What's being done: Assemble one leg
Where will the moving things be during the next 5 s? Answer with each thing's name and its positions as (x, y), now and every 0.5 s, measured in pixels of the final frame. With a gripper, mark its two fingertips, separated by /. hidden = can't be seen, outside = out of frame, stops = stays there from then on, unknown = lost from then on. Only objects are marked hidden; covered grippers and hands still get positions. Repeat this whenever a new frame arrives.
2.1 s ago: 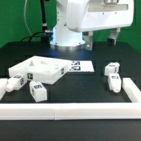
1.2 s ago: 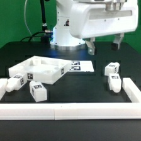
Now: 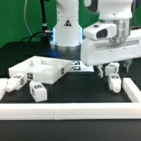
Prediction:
white table leg with tags: (115, 82) (115, 82) (114, 78) (111, 71) (108, 60) (101, 55) (92, 51) (92, 56) (93, 63) (94, 66) (94, 66)
gripper: (104, 77)/(123, 73) (106, 83)/(124, 79) (110, 82)/(119, 80) (107, 72)/(115, 71) (104, 57)/(112, 56) (100, 54)/(108, 53) (88, 50)/(96, 50) (89, 55)/(97, 54) (88, 65)/(96, 64) (90, 65)/(98, 65) (80, 54)/(97, 52)

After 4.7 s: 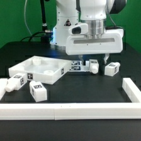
gripper: (86, 65)/(102, 65) (76, 46)/(93, 44) (76, 46)/(94, 44) (59, 43)/(74, 40) (52, 38)/(65, 35) (52, 40)/(65, 37) (48, 38)/(61, 36) (49, 32)/(62, 31) (40, 39)/(56, 38) (35, 40)/(52, 36) (31, 42)/(49, 38)

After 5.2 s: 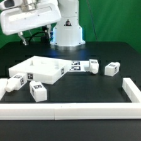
white square tabletop: (40, 69) (40, 69) (40, 69) (40, 69) (41, 68) (42, 66) (44, 64) (48, 59) (57, 56) (59, 57) (76, 67)
gripper: (28, 43)/(46, 39) (23, 48)/(40, 42) (17, 55)/(34, 51) (14, 61)/(31, 56) (16, 66)/(32, 62) (17, 68)/(30, 65) (22, 67)/(24, 66) (23, 67)/(24, 66) (33, 58)/(34, 57) (35, 58)/(36, 58) (45, 67)/(47, 67)

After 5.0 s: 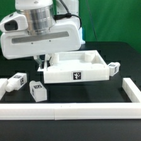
white square tabletop: (76, 67) (82, 76) (89, 85) (96, 91) (101, 92) (103, 93) stops
gripper: (45, 67)/(47, 67) (45, 70)/(47, 69) (57, 83)/(59, 82) (61, 94)/(63, 94) (70, 94)/(72, 94) (68, 95)/(73, 95) (55, 81)/(77, 80) (61, 67)/(84, 67) (63, 64)/(85, 66) (91, 63)/(112, 68) (95, 61)/(116, 66)

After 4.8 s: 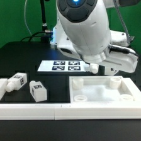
white table leg with tags: (112, 69) (112, 69) (112, 69) (112, 69) (112, 69) (112, 69) (112, 69) (113, 69) (112, 65) (110, 60) (110, 57)
gripper: (91, 63)/(112, 69) (102, 54)/(122, 59) (101, 57)/(121, 62) (107, 65)/(126, 70) (103, 65)/(122, 70) (103, 66)/(121, 71) (105, 67)/(123, 72) (108, 69)/(120, 72) (110, 67)/(118, 69) (101, 54)/(110, 55) (105, 57)/(115, 59)

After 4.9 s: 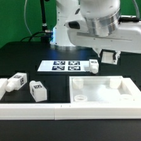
white table leg with tags: (108, 58) (117, 56) (126, 54) (125, 56) (123, 57) (124, 61) (127, 66) (128, 71) (127, 73) (127, 76) (132, 81)
gripper: (104, 57)/(114, 58) (108, 47)/(119, 47) (119, 48)/(131, 48) (131, 46)/outside (116, 49)/(129, 48) (119, 51)/(132, 50) (124, 55)/(137, 54) (124, 61)/(136, 60) (121, 62)/(133, 62) (121, 70)/(133, 70) (127, 70)/(140, 70)

